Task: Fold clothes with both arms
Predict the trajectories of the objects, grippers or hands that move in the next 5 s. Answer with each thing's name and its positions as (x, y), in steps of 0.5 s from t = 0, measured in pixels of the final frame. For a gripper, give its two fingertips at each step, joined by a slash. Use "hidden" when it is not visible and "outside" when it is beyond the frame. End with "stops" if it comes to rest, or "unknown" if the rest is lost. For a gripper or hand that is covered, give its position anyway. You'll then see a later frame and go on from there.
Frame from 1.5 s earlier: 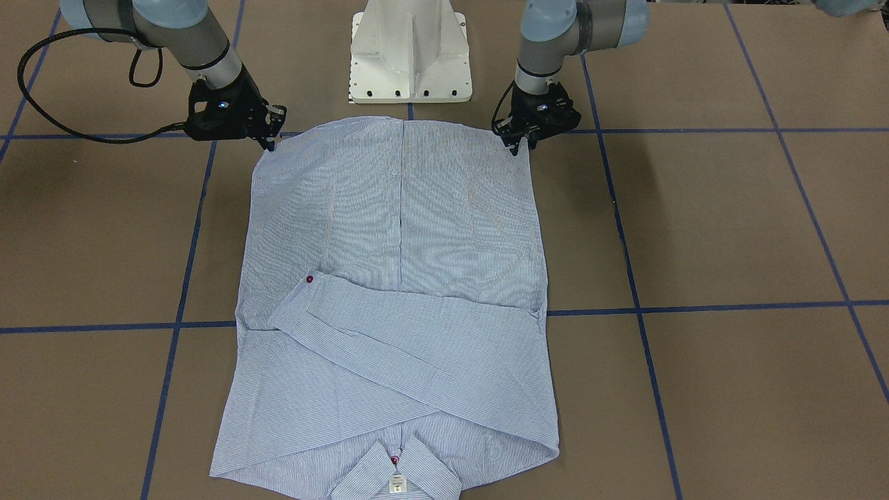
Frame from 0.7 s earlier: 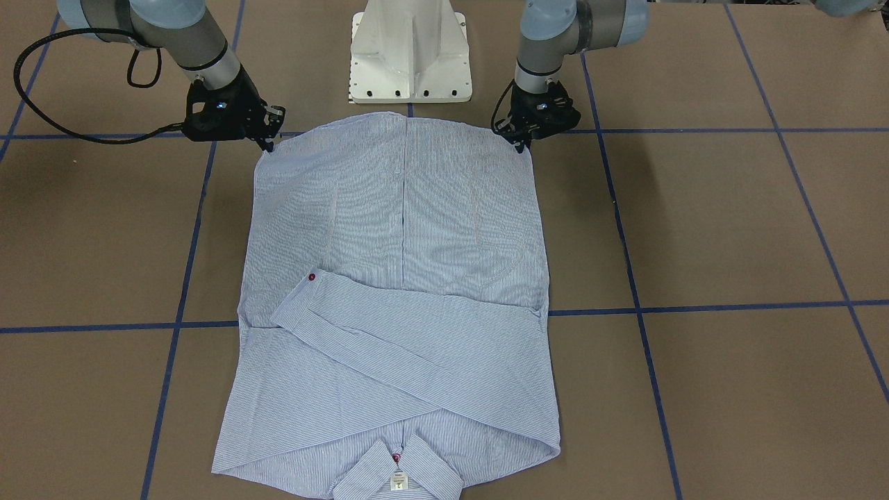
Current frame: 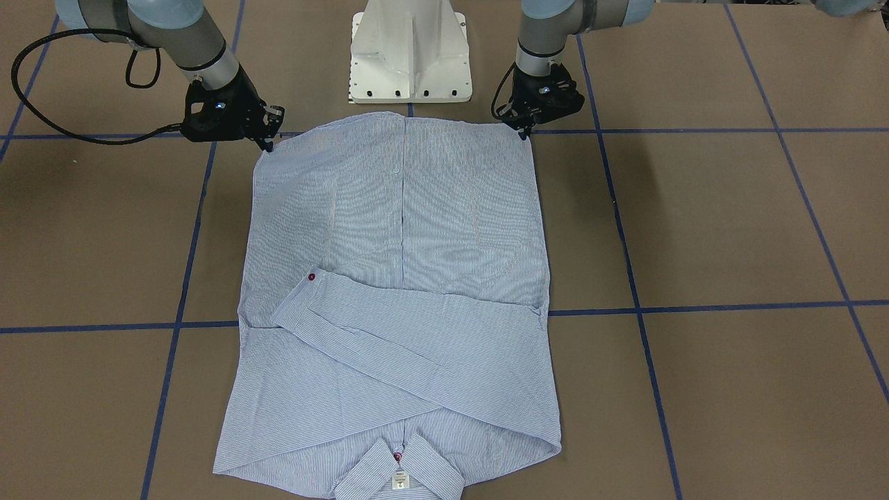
light blue striped shirt: (394, 310) (399, 299) (404, 288) (407, 280) (407, 280) (407, 279) (407, 279) (407, 280) (407, 282) stops
robot's left gripper: (523, 139)/(522, 139) (525, 110)/(524, 111) (531, 100)/(530, 100) (531, 97)/(531, 98) (536, 103)/(535, 103) (538, 107)/(537, 108) (540, 111)/(539, 111) stops
robot's right gripper: (270, 150)/(269, 150) (276, 128)/(275, 128) (270, 108)/(269, 108) (265, 110)/(264, 110) (261, 112)/(260, 113) (257, 117)/(255, 118) (255, 119)/(254, 119) (252, 122)/(250, 122) stops

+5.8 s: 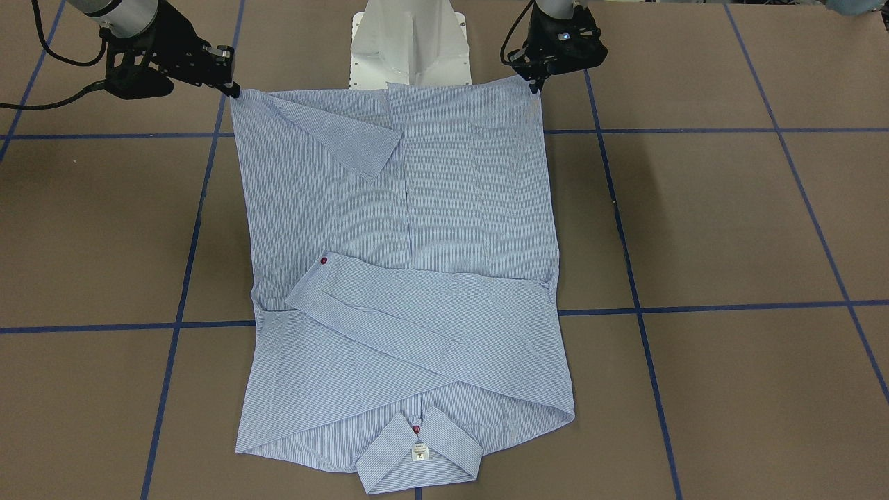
light blue striped shirt: (404, 279) (403, 250) (403, 236) (404, 253) (405, 269) (406, 282) (406, 295) (406, 299) stops
robot's left gripper: (534, 94)/(534, 94) (521, 60)/(521, 60) (516, 41)/(516, 41) (521, 72)/(520, 72) (553, 153)/(552, 154) (567, 212)/(567, 212) (572, 242)/(571, 242) (580, 276)/(579, 276) (577, 291)/(576, 291) (574, 297)/(573, 297) (582, 303)/(582, 304)
robot's right gripper: (238, 95)/(236, 95) (239, 66)/(238, 67) (235, 44)/(234, 44) (234, 97)/(233, 97) (238, 174)/(237, 174) (244, 241)/(242, 241) (236, 277)/(235, 277) (237, 306)/(236, 306) (234, 328)/(233, 328) (244, 333)/(243, 333) (246, 336)/(244, 336)

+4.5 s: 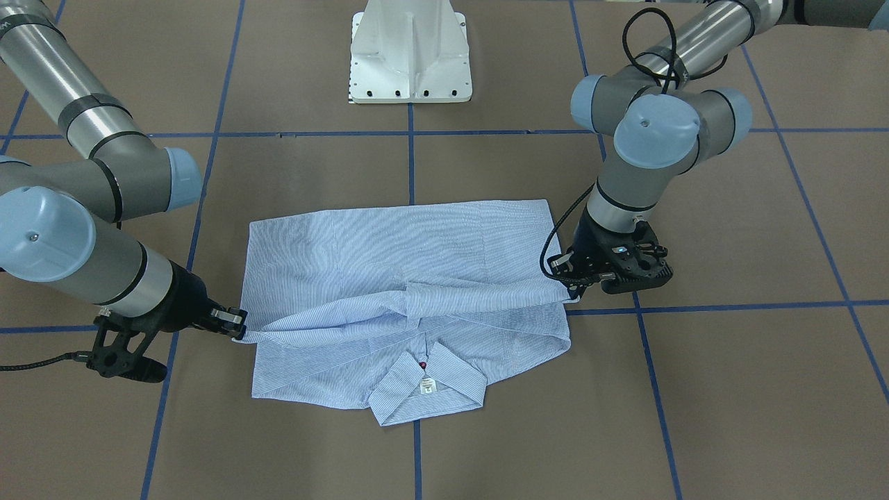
light blue striped shirt: (407, 301) (408, 303) (408, 302) (408, 302) (408, 301) (408, 301) (408, 301) (408, 301) (408, 301) (393, 282) (364, 244)
robot's left gripper: (574, 297)/(573, 297) (583, 304)/(582, 304) (586, 305)/(576, 307) (619, 300)/(570, 309) (626, 281)/(574, 290) (625, 278)/(574, 288) (624, 275)/(572, 285) (623, 275)/(571, 284) (627, 276)/(575, 286) stops
robot's right gripper: (245, 334)/(243, 333) (246, 337)/(244, 336) (249, 342)/(241, 340) (267, 337)/(219, 329) (275, 275)/(228, 272) (284, 248)/(238, 247) (285, 244)/(242, 242) (277, 244)/(246, 243) (269, 243)/(256, 243) (253, 222)/(253, 222) (249, 130)/(249, 130)

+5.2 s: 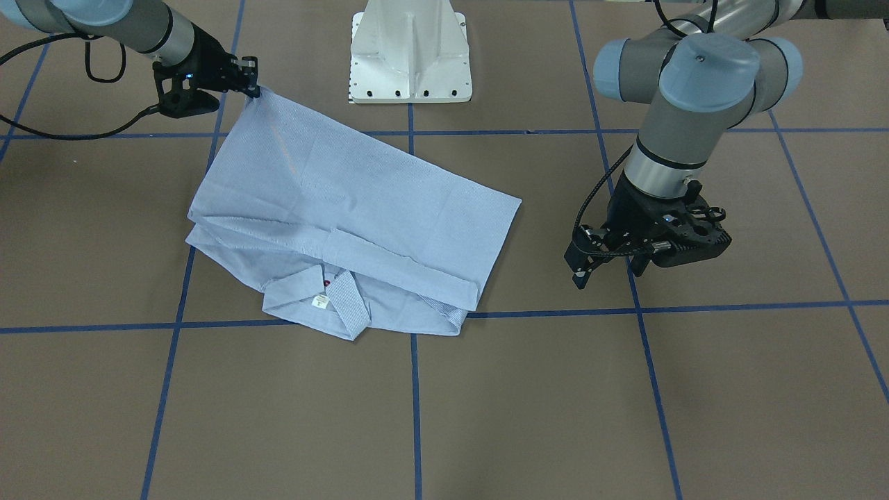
light blue striped shirt: (351, 228) (343, 215) (335, 202) (329, 193) stops
robot's left gripper: (631, 275)/(579, 285) (622, 269)/(570, 278) (547, 203)/(500, 208) (490, 151)/(450, 161) (490, 154)/(454, 166) (497, 164)/(464, 178) (502, 172)/(470, 186) (498, 175)/(472, 187) (494, 178)/(476, 186) (485, 182)/(484, 182) (484, 184)/(484, 184)
robot's right gripper: (257, 95)/(257, 95) (251, 53)/(249, 54) (265, 83)/(231, 89) (252, 115)/(208, 126) (252, 119)/(208, 131) (251, 121)/(207, 132) (251, 121)/(206, 132) (249, 123)/(205, 134) (249, 125)/(204, 135) stops

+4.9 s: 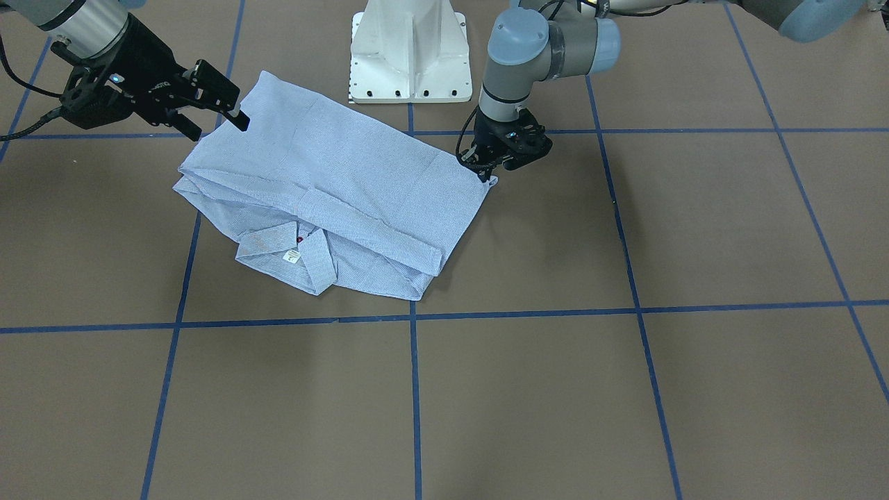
light blue striped shirt: (329, 193) (343, 216) (357, 238) (371, 261) (377, 273) (383, 285) stops
robot's left gripper: (483, 182)/(483, 182) (492, 219)/(492, 219) (491, 289)/(491, 289) (477, 357)/(476, 357) (473, 394)/(472, 394) (476, 398)/(466, 400) (520, 368)/(472, 375) (568, 298)/(520, 303) (597, 260)/(551, 263) (598, 255)/(553, 257) (594, 254)/(548, 256)
robot's right gripper: (245, 128)/(201, 138) (237, 128)/(193, 138) (229, 129)/(184, 139) (226, 130)/(181, 140) (227, 131)/(182, 142) (232, 145)/(186, 154) (267, 169)/(216, 178) (332, 216)/(276, 220) (366, 261)/(313, 266) (374, 276)/(324, 280) (366, 275)/(317, 279)

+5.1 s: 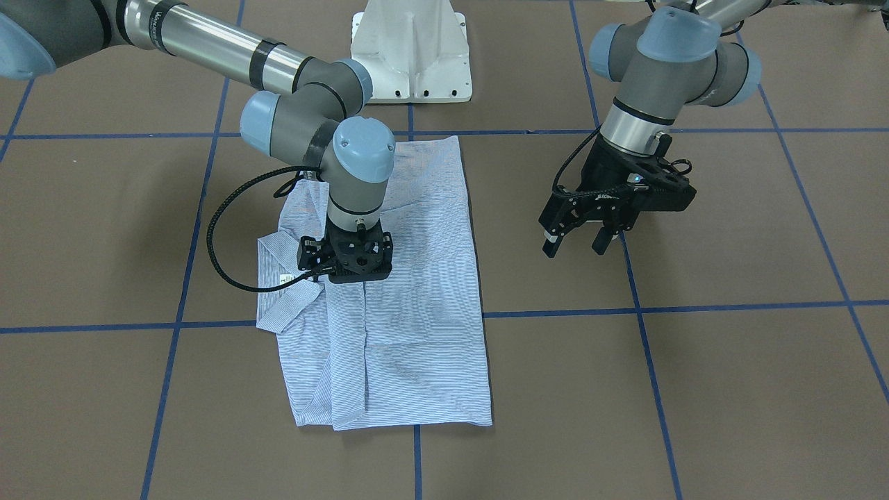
robot's left gripper: (593, 254)/(548, 256) (591, 256)/(546, 258) (589, 256)/(543, 258) (583, 257)/(537, 259) (577, 257)/(531, 257) (569, 255)/(522, 255) (559, 245)/(512, 244) (500, 195)/(459, 195) (468, 156)/(431, 159) (465, 147)/(431, 149) (464, 149)/(433, 151)
robot's right gripper: (365, 274)/(315, 279) (356, 269)/(306, 273) (350, 269)/(301, 272) (325, 280)/(275, 286) (276, 289)/(223, 297) (237, 284)/(180, 296) (273, 232)/(217, 246) (280, 191)/(223, 203) (290, 164)/(234, 175) (297, 159)/(240, 169) (298, 159)/(241, 169)

